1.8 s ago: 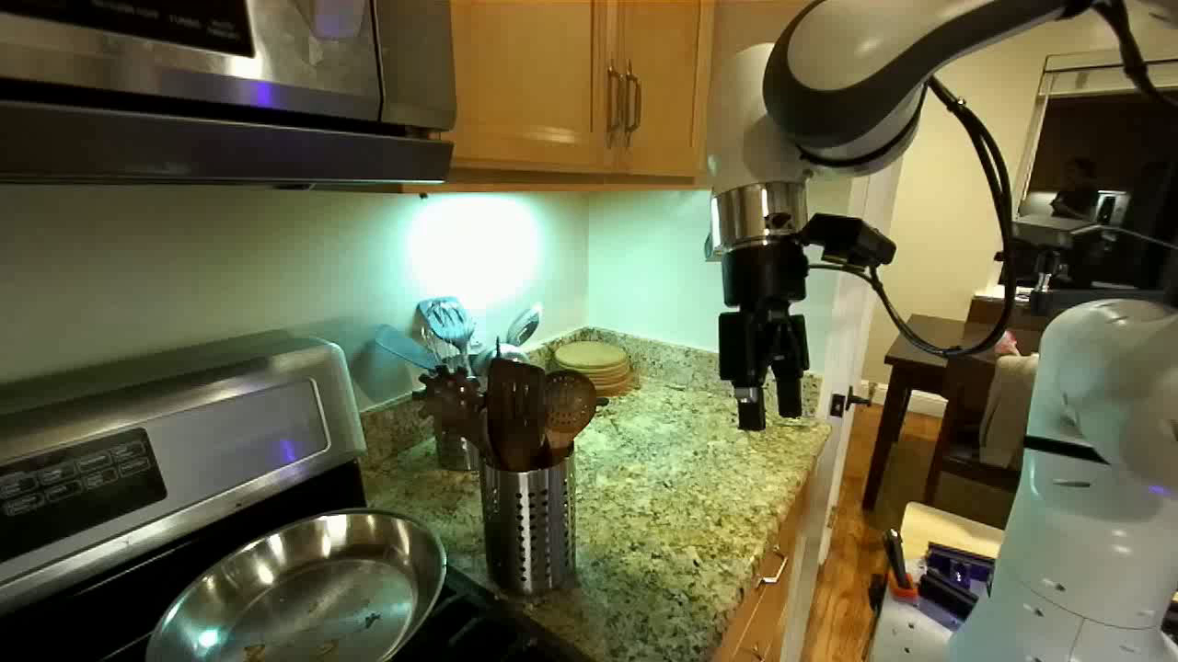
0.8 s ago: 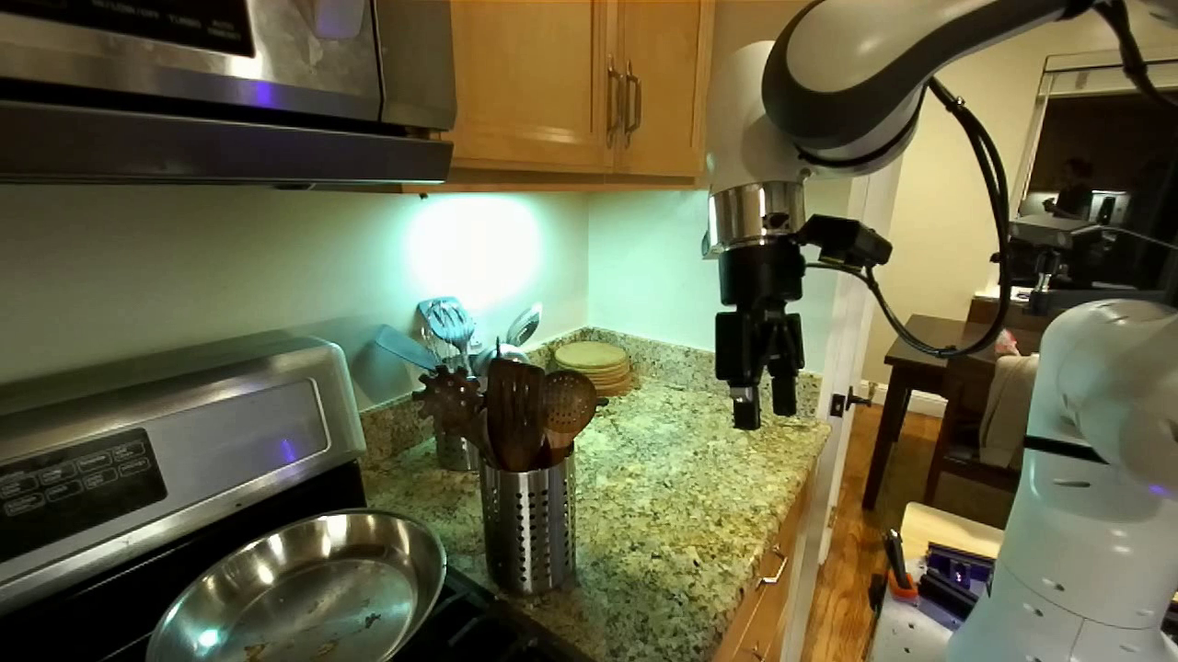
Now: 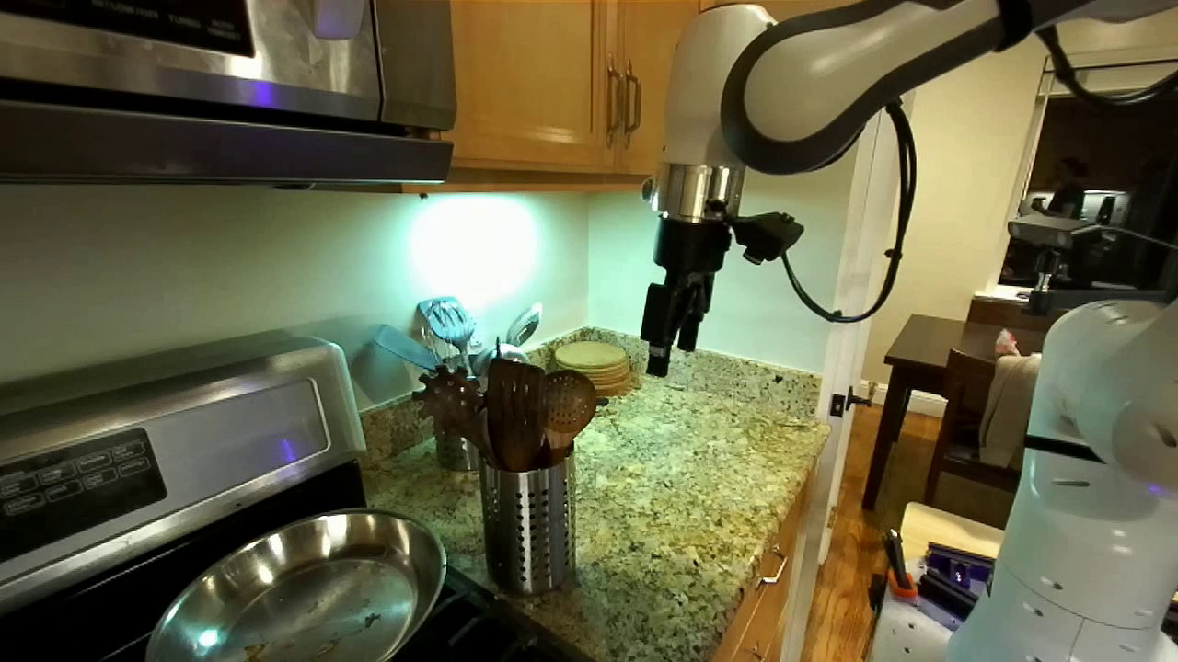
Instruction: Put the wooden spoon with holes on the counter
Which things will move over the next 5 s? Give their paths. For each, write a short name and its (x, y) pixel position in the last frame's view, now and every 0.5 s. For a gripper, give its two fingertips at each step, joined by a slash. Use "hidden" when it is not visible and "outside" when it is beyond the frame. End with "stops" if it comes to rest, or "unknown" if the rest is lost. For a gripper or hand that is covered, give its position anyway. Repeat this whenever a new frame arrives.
wooden spoon with holes: (554, 460) (554, 460) (554, 460) (554, 460) (554, 460) (554, 460) (553, 460) (553, 437) (553, 389) (554, 342) (563, 262)
slotted wooden spatula: (521, 456) (521, 456) (521, 456) (521, 456) (521, 456) (521, 456) (521, 456) (525, 456) (534, 456) (544, 456) (547, 456)
gripper: (685, 349)/(659, 372) (651, 334)/(626, 360) (650, 333)/(626, 361) (619, 329)/(602, 362) (593, 348)/(582, 383) (572, 361)/(566, 395) (565, 380)/(563, 397) (554, 389)/(554, 394) (559, 365)/(559, 370) (564, 284)/(564, 289) (575, 190)/(574, 195)

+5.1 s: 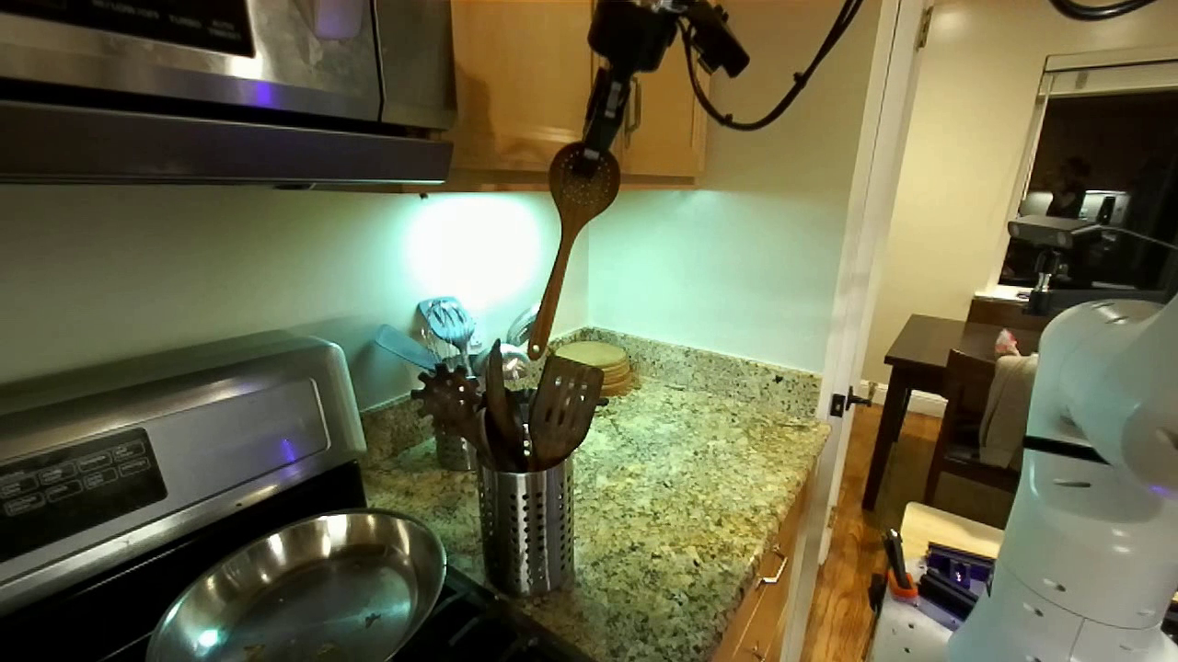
wooden spoon with holes: (567, 237) (615, 218) (627, 288) (636, 364) (639, 415) (639, 423) (642, 429) (640, 432) (636, 435) (637, 446) (634, 460)
gripper: (583, 165)/(583, 169) (630, 145)/(629, 149) (664, 233)/(662, 236) (663, 313)/(662, 314) (659, 358)/(657, 359) (659, 363)/(657, 364) (662, 367)/(660, 368) (660, 383)/(658, 384) (661, 387)/(659, 387) (668, 400)/(666, 400) (667, 421)/(664, 420)

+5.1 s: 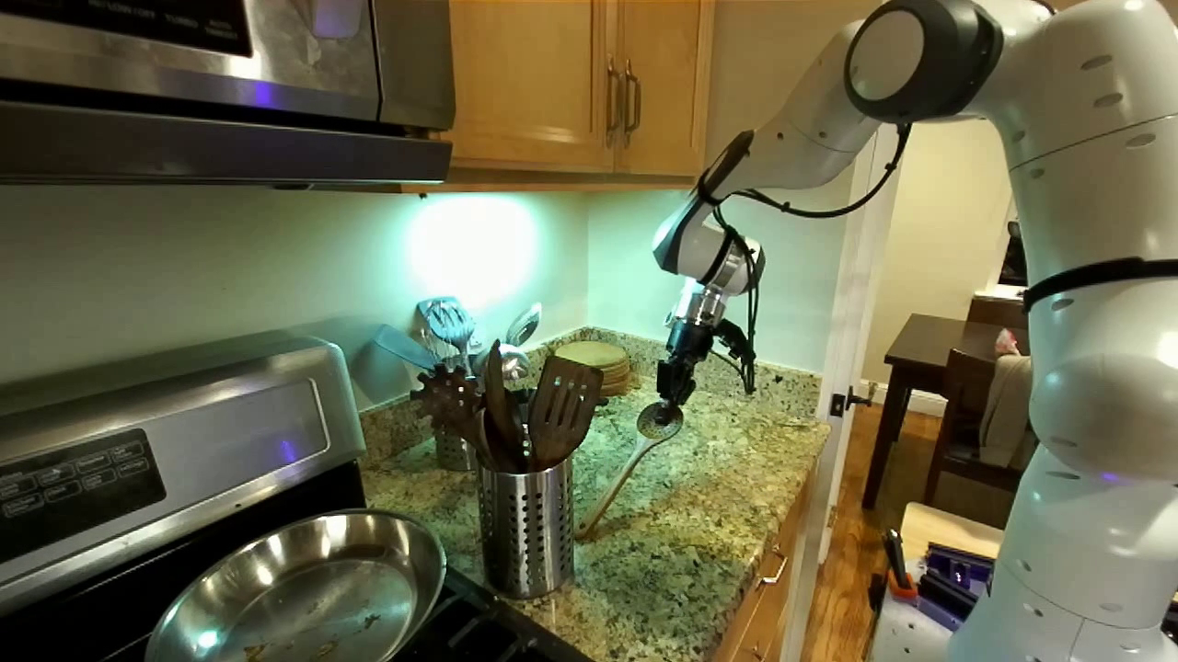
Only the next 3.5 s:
gripper: (667, 423)/(665, 422) (668, 432)/(666, 430) (671, 423)/(668, 422) (670, 403)/(667, 403) (680, 411)/(674, 413) (683, 410)/(682, 410) (702, 379)/(694, 390) (715, 347)/(699, 364)

